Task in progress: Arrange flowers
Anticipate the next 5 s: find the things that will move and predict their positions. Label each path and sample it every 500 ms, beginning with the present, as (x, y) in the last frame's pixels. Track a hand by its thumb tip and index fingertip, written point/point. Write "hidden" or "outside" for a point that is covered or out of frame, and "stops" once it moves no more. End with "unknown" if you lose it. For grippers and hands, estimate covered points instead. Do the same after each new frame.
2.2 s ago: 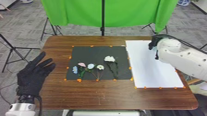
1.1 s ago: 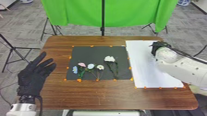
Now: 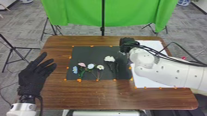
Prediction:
pale blue artificial flower: (124, 57) (120, 65) (121, 66) (121, 66) (120, 66) (118, 66) (118, 65) stops
left hand: (32, 62)/(46, 53) (32, 62)/(45, 53) (33, 62)/(46, 53) (34, 63)/(48, 54) (35, 63)/(49, 54) (35, 63)/(48, 54) (35, 63)/(48, 54) (35, 63)/(48, 54) (34, 64)/(47, 55) (30, 64)/(43, 56) (25, 65)/(37, 56)
right hand: (125, 53)/(122, 52) (122, 61)/(118, 60) (123, 62)/(118, 61) (123, 62)/(118, 62) (122, 62)/(117, 61) (121, 61)/(116, 60) (122, 59)/(116, 58) (122, 58)/(116, 57) (122, 53)/(114, 52) (122, 41)/(113, 45) (132, 36)/(122, 39)

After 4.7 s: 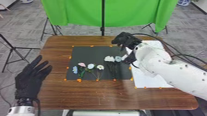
left hand: (28, 65)/(41, 56) (22, 65)/(34, 55) (22, 63)/(34, 54) stops
right hand: (122, 36)/(112, 43) (138, 36)/(129, 37) (164, 32)/(152, 31) (169, 32)/(156, 32) (168, 35)/(155, 35) (168, 37)/(155, 37) (168, 37)/(155, 38) stops

